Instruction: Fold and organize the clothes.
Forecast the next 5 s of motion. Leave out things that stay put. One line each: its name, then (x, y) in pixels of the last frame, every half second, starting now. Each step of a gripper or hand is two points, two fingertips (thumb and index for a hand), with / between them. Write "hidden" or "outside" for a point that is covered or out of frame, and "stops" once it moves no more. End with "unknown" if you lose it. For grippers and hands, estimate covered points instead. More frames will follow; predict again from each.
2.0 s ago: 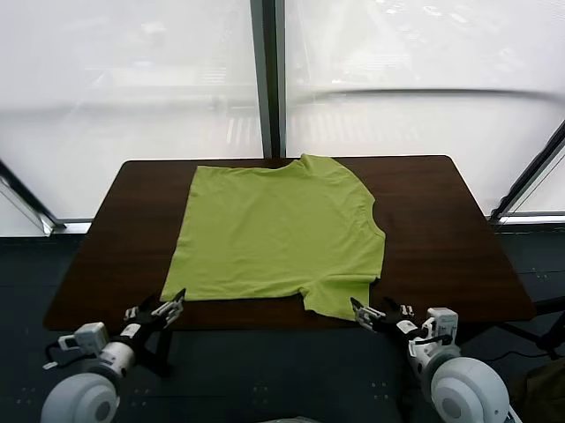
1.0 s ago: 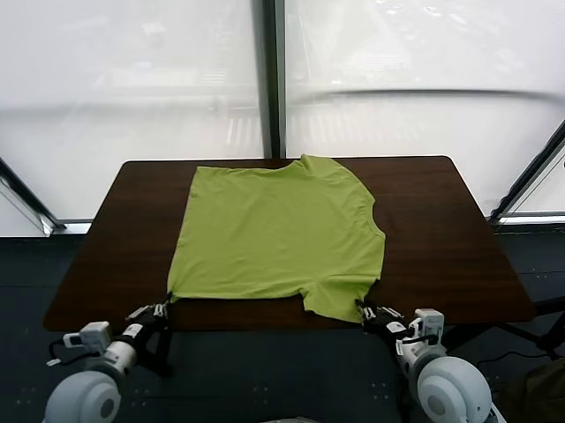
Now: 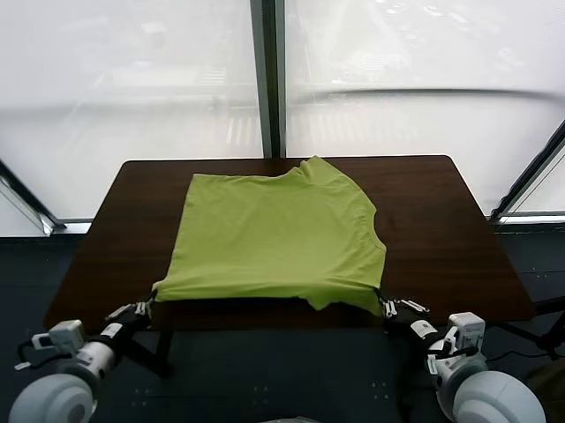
green T-shirt: (281, 240) (281, 229) (281, 221) (281, 218) (281, 216) (281, 216) (281, 216) (281, 217) (281, 227) (280, 235) (278, 243)
human hand: outside outside (563, 138)/(554, 144) (561, 135)/(549, 139) (558, 131)/(543, 135) (562, 143)/(549, 147) (563, 151)/(551, 156) (563, 152)/(552, 158) outside outside outside
robot's left gripper: (155, 257)/(158, 256) (171, 231)/(174, 231) (178, 218)/(181, 218) (178, 212)/(181, 212) (156, 213)/(186, 211) (161, 239)/(192, 236) (170, 244)/(187, 242) (171, 248)/(174, 248) (164, 267)/(167, 267) (138, 288)/(174, 289) (141, 236)/(176, 236)
robot's right gripper: (380, 264)/(376, 265) (376, 239)/(373, 239) (364, 231)/(361, 231) (361, 218)/(354, 218) (383, 233)/(352, 238) (390, 252)/(359, 260) (375, 262)/(369, 263) (383, 266)/(380, 267) (397, 283)/(392, 284) (411, 283)/(377, 292) (415, 201)/(383, 206)

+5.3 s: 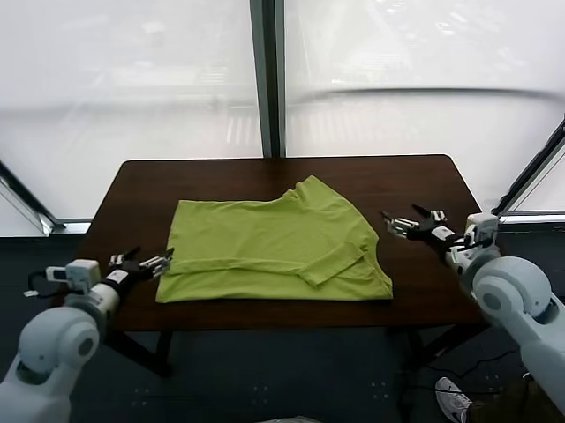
human hand: outside outside outside (539, 118)/(522, 129) (539, 119)/(522, 130) (540, 119)/(523, 130) (543, 115)/(525, 126) (553, 121)/(538, 129) (560, 126)/(548, 132) (563, 133)/(554, 138) (563, 143)/(558, 148)
robot's left gripper: (158, 211)/(189, 208) (174, 186)/(201, 183) (171, 194)/(197, 189) (173, 198)/(196, 194) (183, 196)/(191, 194) (186, 192)/(191, 191) (180, 188)/(185, 187) (178, 199)/(184, 198) (175, 210)/(181, 209) (176, 224)/(181, 223) (170, 242)/(176, 241)
robot's right gripper: (392, 188)/(362, 191) (356, 188)/(330, 192) (342, 186)/(316, 190) (341, 192)/(324, 195) (336, 196)/(334, 196) (334, 187)/(332, 187) (339, 181)/(336, 181) (347, 182)/(345, 182) (360, 202)/(357, 203) (363, 228)/(360, 229) (359, 243)/(357, 244)

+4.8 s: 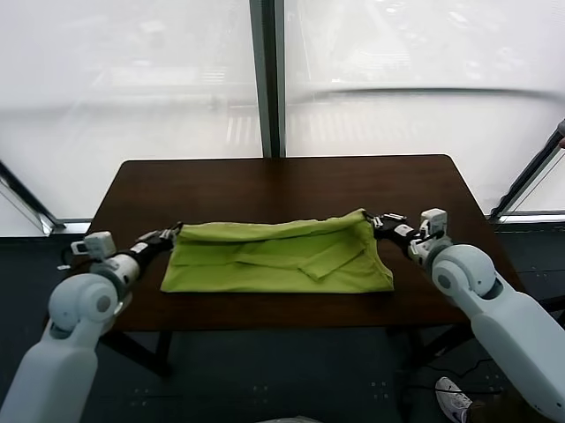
human hand: (563, 138)/(559, 144) (563, 149)/(557, 154) (563, 152)/(556, 157) (561, 149)/(547, 152) (559, 135)/(543, 139) (557, 137)/(541, 143) (556, 140)/(540, 146) (555, 140)/(539, 147) (556, 137)/(541, 144) (556, 139)/(543, 146) (555, 146)/(544, 156)
robot's left gripper: (172, 236)/(177, 235) (172, 244)/(177, 243) (152, 249)/(182, 243) (158, 224)/(186, 218) (164, 229)/(191, 222) (174, 225)/(181, 223) (170, 223)/(173, 222) (166, 223)/(168, 222) (157, 221)/(171, 217) (151, 235)/(174, 226) (155, 251)/(178, 244)
robot's right gripper: (359, 240)/(357, 241) (359, 247)/(357, 249) (382, 240)/(354, 252) (391, 225)/(362, 230) (377, 229)/(352, 231) (366, 229)/(364, 229) (368, 227)/(365, 227) (369, 225)/(367, 225) (378, 217)/(354, 219) (407, 195)/(372, 210) (438, 228)/(398, 243)

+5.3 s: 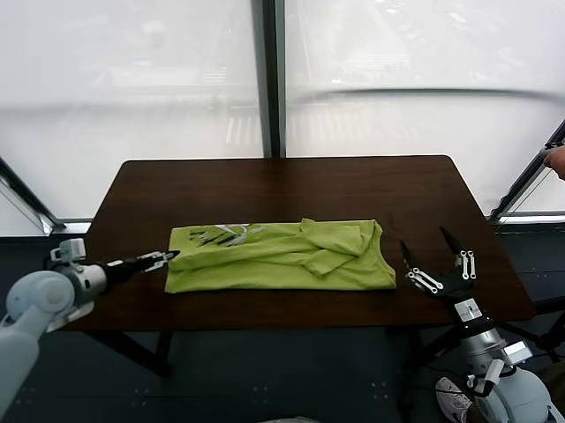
green T-shirt: (279, 256) (279, 256) (277, 257) (265, 257) (220, 256) (236, 254) (255, 253) (264, 254) (267, 254) stops
robot's left gripper: (163, 254)/(186, 247) (173, 254)/(196, 247) (179, 254)/(193, 249) (150, 246)/(153, 245) (130, 233)/(134, 232) (212, 231)/(216, 230) (262, 229)/(265, 228) (284, 230)/(287, 228) (298, 237)/(301, 236) (306, 244)/(309, 243) (316, 255)/(342, 246)
robot's right gripper: (441, 232)/(400, 246) (440, 231)/(399, 245) (438, 232)/(397, 246) (442, 229)/(400, 242) (421, 219)/(382, 231) (425, 220)/(385, 230) (438, 227)/(396, 235) (443, 228)/(401, 235) (443, 230)/(401, 237) (442, 233)/(401, 240) (440, 236)/(398, 242)

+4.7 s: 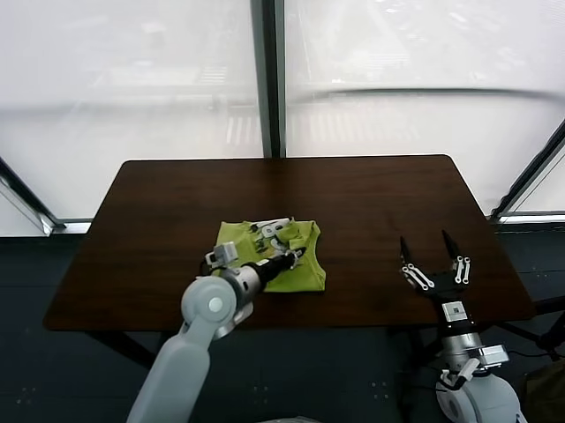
green T-shirt: (268, 256) (268, 256) (280, 259) (283, 259) (286, 259) (288, 260) (288, 260) (288, 260) (302, 257) (338, 250) (373, 243)
robot's left gripper: (311, 246)/(323, 242) (326, 256)/(353, 247) (331, 231)/(360, 227) (345, 238)/(372, 235) (331, 225)/(365, 236) (283, 197)/(316, 205) (205, 176)/(239, 181) (180, 181)/(215, 185) (174, 186)/(209, 188) (173, 190)/(207, 192) (178, 194)/(211, 195)
robot's right gripper: (442, 236)/(400, 242) (438, 235)/(396, 242) (425, 232)/(385, 240) (406, 228)/(368, 238) (403, 228)/(365, 240) (413, 232)/(376, 242) (375, 267)/(344, 270) (352, 266)/(322, 271) (341, 266)/(338, 266) (387, 247)/(384, 248) (446, 243)/(413, 248)

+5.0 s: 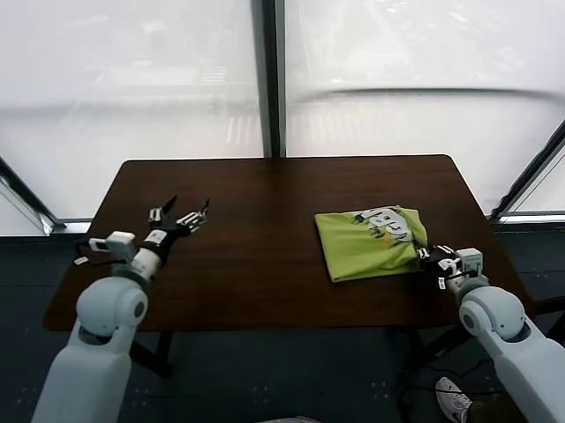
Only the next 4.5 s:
green T-shirt: (373, 243) (373, 243) (373, 243) (373, 243) (373, 243) (361, 243) (294, 234) (243, 214) (299, 235) (310, 239)
robot's left gripper: (178, 194)/(211, 195) (175, 191)/(209, 191) (174, 197)/(209, 198) (174, 201)/(208, 201) (172, 201)/(206, 200) (110, 191)/(146, 186) (92, 198)/(129, 192) (108, 198)/(145, 192) (121, 205)/(160, 205) (124, 261)/(165, 264)
robot's right gripper: (446, 243)/(413, 248) (435, 205)/(397, 215) (349, 231)/(317, 246) (339, 235)/(310, 252) (331, 248)/(322, 253) (303, 243)/(300, 245) (242, 187)/(238, 187) (370, 238)/(340, 237) (402, 221)/(370, 223) (468, 244)/(428, 244)

